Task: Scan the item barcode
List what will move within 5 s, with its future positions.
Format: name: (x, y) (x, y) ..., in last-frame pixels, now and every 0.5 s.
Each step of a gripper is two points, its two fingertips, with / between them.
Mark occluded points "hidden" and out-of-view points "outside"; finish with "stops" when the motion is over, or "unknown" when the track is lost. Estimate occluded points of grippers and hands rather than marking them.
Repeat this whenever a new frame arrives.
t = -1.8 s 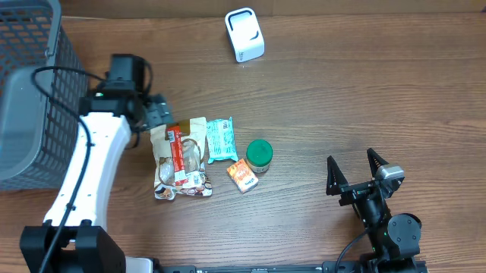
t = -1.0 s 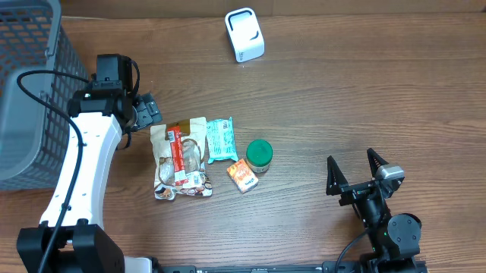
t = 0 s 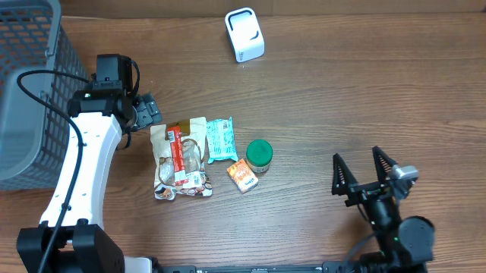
green-lidded jar: (259, 155) (259, 155) (259, 155) (259, 155) (259, 155) (259, 155) (267, 155) (283, 153) stops
robot's right gripper: (338, 155)/(375, 147) (368, 122)/(415, 123) (347, 104)/(361, 106) (281, 129)/(317, 132) (244, 156)/(281, 149) (244, 160)/(279, 155) (257, 160)/(284, 155) (275, 153)/(303, 151) (277, 155)/(302, 148) (272, 153)/(307, 147) (271, 159)/(306, 155)

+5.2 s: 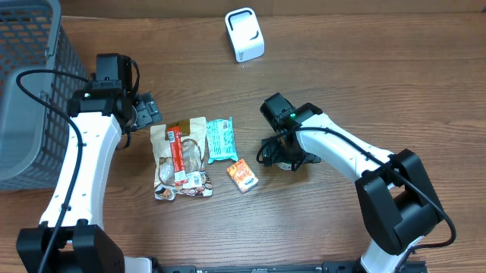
robot's right gripper: (272, 160)/(306, 157) (278, 157)/(302, 155) (274, 157)/(302, 150) (279, 157)/(300, 153) (277, 160)/(302, 154) (277, 159)/(301, 153) (272, 157)/(302, 151) (271, 158)/(303, 152) (268, 154)/(301, 148) (271, 153)/(296, 148) (274, 153)/(295, 149)

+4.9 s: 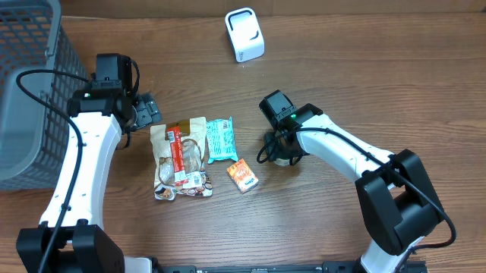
green-lidded jar: (283, 150) (284, 152) (284, 151) (285, 150) hidden hidden hidden (235, 11) hidden (241, 10) (241, 8)
robot's right gripper: (274, 153)/(295, 149) (275, 155)/(296, 151) (276, 157)/(296, 153) (278, 158)/(299, 153) (262, 99)/(288, 96) (245, 62)/(271, 59) (226, 30)/(251, 28) (244, 0)/outside outside (234, 8)/(253, 8) (234, 8)/(253, 7)

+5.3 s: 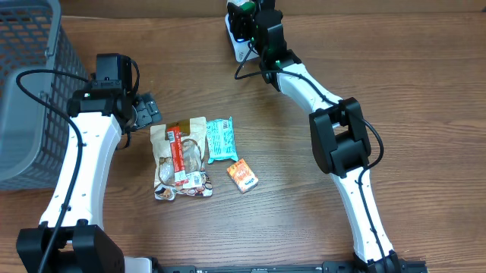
green-lidded jar: (241, 6) hidden (336, 88) (358, 133) (363, 142) stops
small orange packet: (242, 175) (242, 175) (242, 175) (242, 175) (242, 175) (242, 175) (242, 175) (242, 175) (242, 175) (244, 175) (270, 153)
robot's right gripper: (234, 3)/(253, 3) outside (332, 91)/(356, 97) (352, 135)/(373, 144) (352, 114)/(386, 131) (307, 105)/(324, 108) (254, 171)/(268, 167) (248, 174)/(259, 170) (248, 172)/(256, 169) (252, 173)/(252, 173) (277, 151)/(281, 150)

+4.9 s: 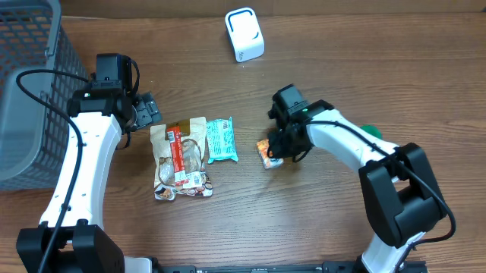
small orange packet: (270, 153) (270, 152) (270, 152) (270, 152) (270, 153) (268, 146) (265, 128) (261, 101) (263, 59) hidden hidden
robot's right gripper: (276, 152)/(278, 151) (273, 150)/(279, 149) (270, 148)/(281, 146) (272, 152)/(283, 149) (272, 150)/(281, 149) (275, 152)/(277, 151) (273, 133)/(273, 133) (266, 93)/(266, 93) (276, 55)/(276, 55) outside (252, 4)/(252, 4)

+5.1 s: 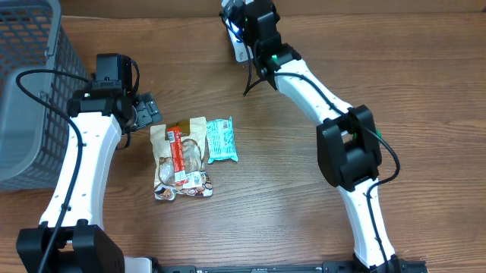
small orange packet: hidden (243, 5) hidden hidden (327, 110) (322, 130) (322, 137) stops
robot's right gripper: (252, 5)/(252, 5) (248, 6)/(248, 6) (252, 16)/(252, 16) (268, 1)/(268, 1) (335, 90)/(335, 90) (325, 130)/(326, 130) (322, 132)/(341, 131) (264, 99)/(281, 100) (203, 145)/(218, 141) (214, 156)/(228, 151) (215, 153)/(232, 148)

